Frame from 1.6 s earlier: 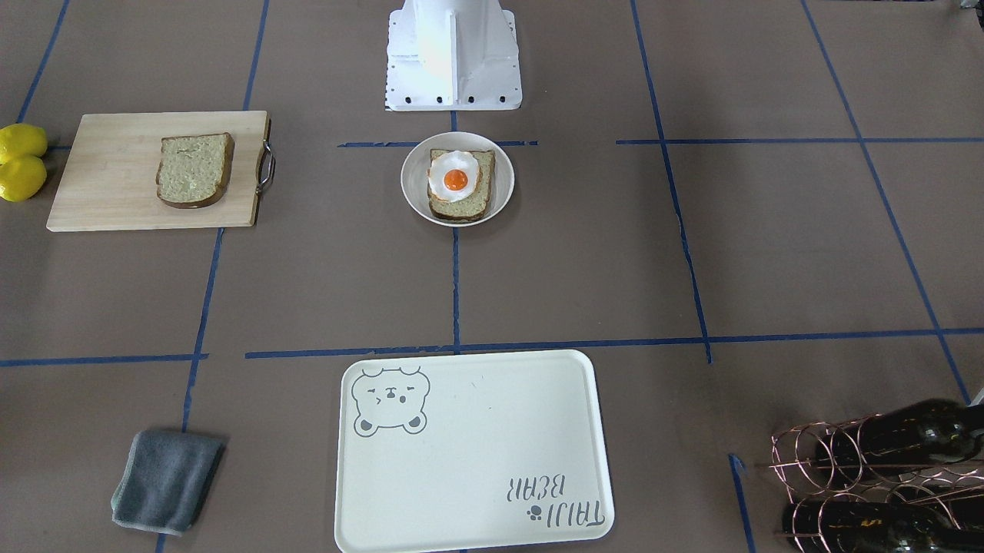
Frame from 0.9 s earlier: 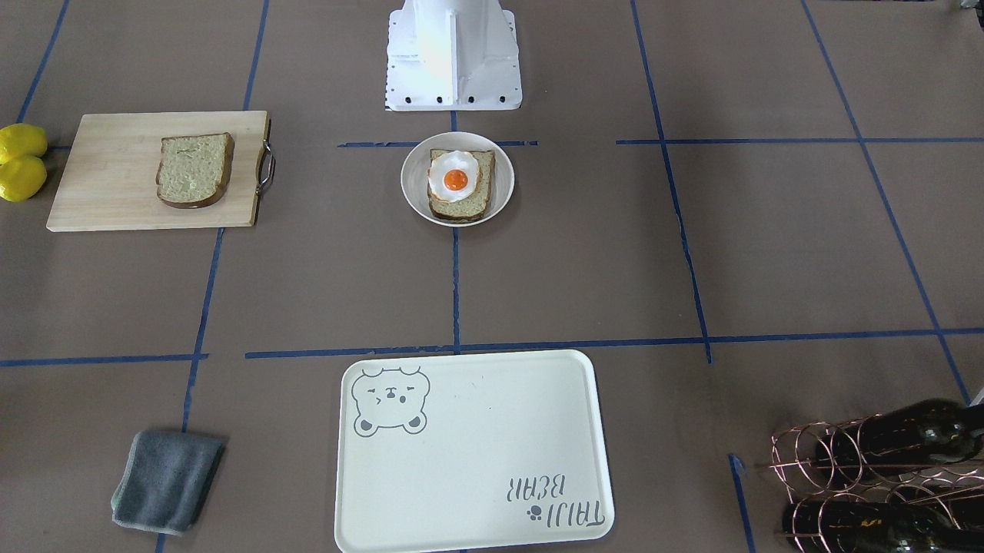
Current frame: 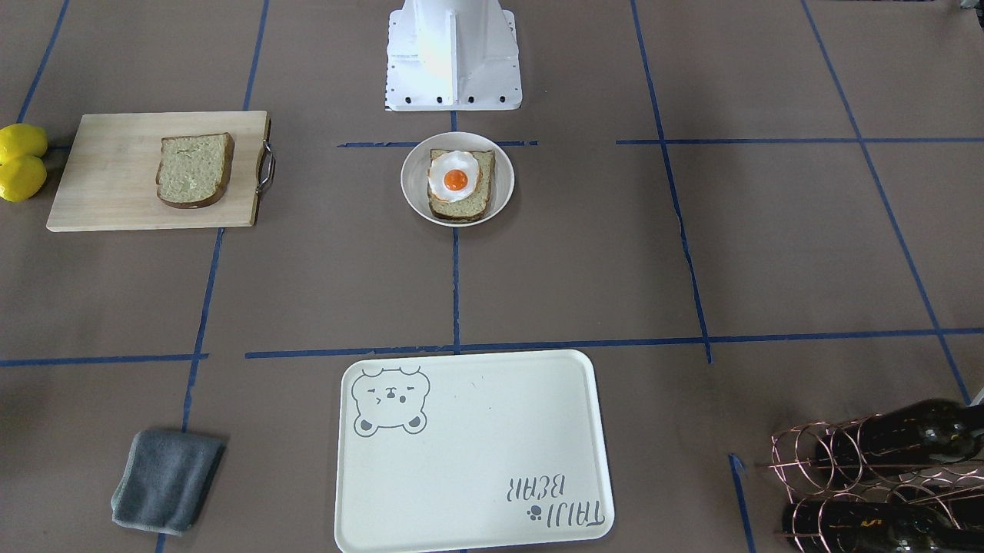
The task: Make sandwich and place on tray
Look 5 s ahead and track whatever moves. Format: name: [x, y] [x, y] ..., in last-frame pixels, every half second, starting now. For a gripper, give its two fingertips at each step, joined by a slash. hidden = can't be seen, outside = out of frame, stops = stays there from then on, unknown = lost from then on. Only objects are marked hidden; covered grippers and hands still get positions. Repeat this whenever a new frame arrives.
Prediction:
plain bread slice: [195, 169] [195, 169] [195, 169] [195, 169] [195, 169] [197, 168] [200, 167] [250, 170] [303, 173] [371, 172] [414, 170]
robot's right gripper: outside [97, 175]/[49, 190] [150, 174]/[111, 183] [168, 176]/[140, 182] [177, 173]/[154, 179] [174, 173]/[163, 176] [170, 173]/[168, 173] [188, 159]/[186, 159] [260, 167]/[259, 168] [340, 175]/[338, 176] [413, 165]/[411, 165]

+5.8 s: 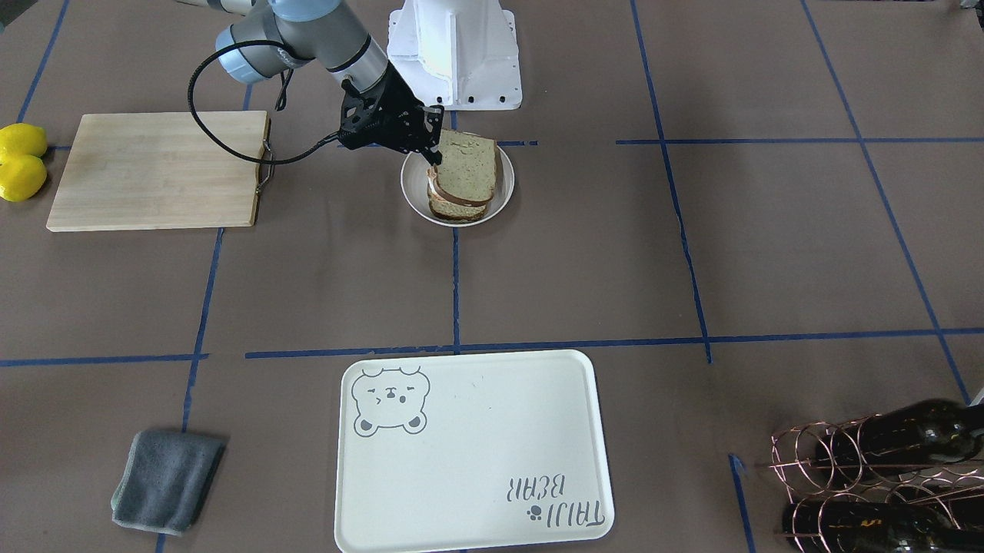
robot's left gripper: outside outside outside outside outside [915, 221]/[857, 185] [736, 204]/[688, 178] [602, 190]/[561, 173] [534, 178]/[511, 171] [517, 186]/[498, 181] [513, 186]/[499, 182]
robot's right gripper: [440, 165]/[439, 166] [438, 173]/[420, 178] [398, 193]/[349, 203] [248, 235]/[188, 251] [8, 231]/outside outside outside stops

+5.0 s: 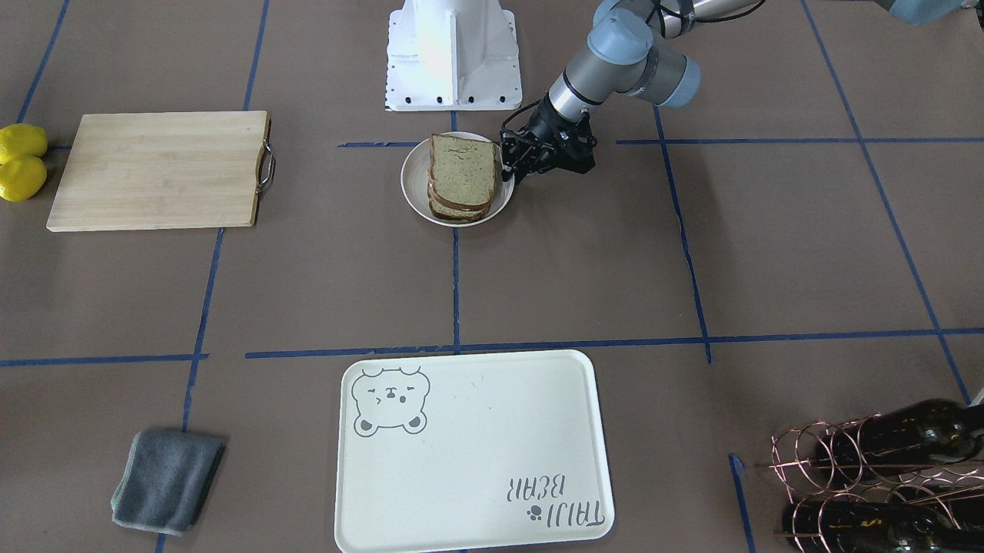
plain bread slice: [463, 172] [467, 179] [471, 186] [472, 201] [444, 279] [454, 335] [466, 390] [477, 441] stops
round white plate: [457, 178] [460, 186] [463, 193] [463, 209] [439, 289] [449, 344] [460, 397] [470, 445] stops
bread slice with fried egg: [460, 183] [463, 191] [466, 199] [466, 216] [441, 297] [451, 350] [463, 403] [474, 450] stops
robot's left gripper: [513, 185]/[500, 182] [506, 182]/[504, 182] [505, 180]/[503, 179] [521, 209]/[519, 209] [506, 287]/[503, 286] [508, 383]/[506, 383] [541, 432]/[538, 432] [543, 441]/[532, 440] [572, 449]/[516, 442] [658, 380]/[591, 364] [858, 303]/[784, 279]

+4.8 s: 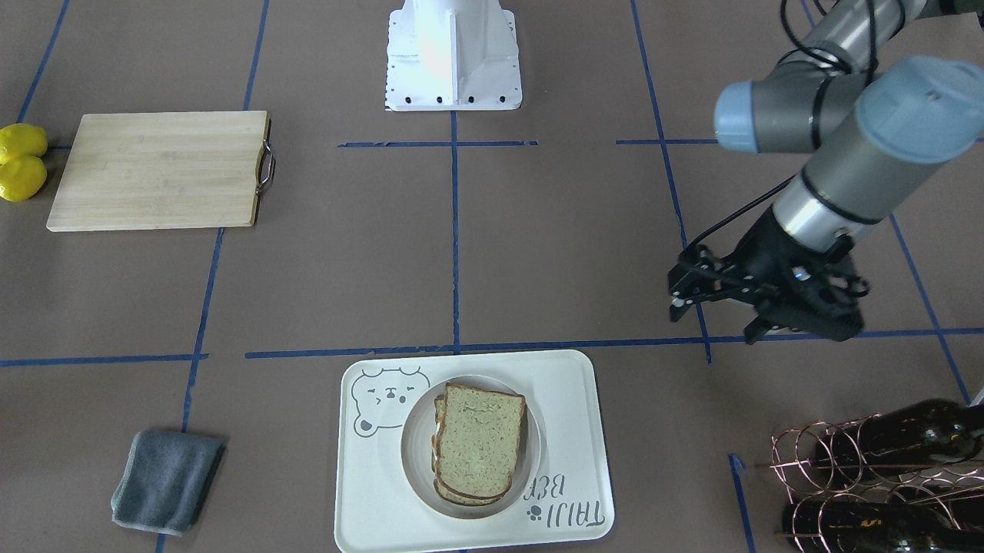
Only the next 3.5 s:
robot's left gripper: [743, 339]/[673, 317] [980, 276]/[901, 253] outside outside outside outside stops

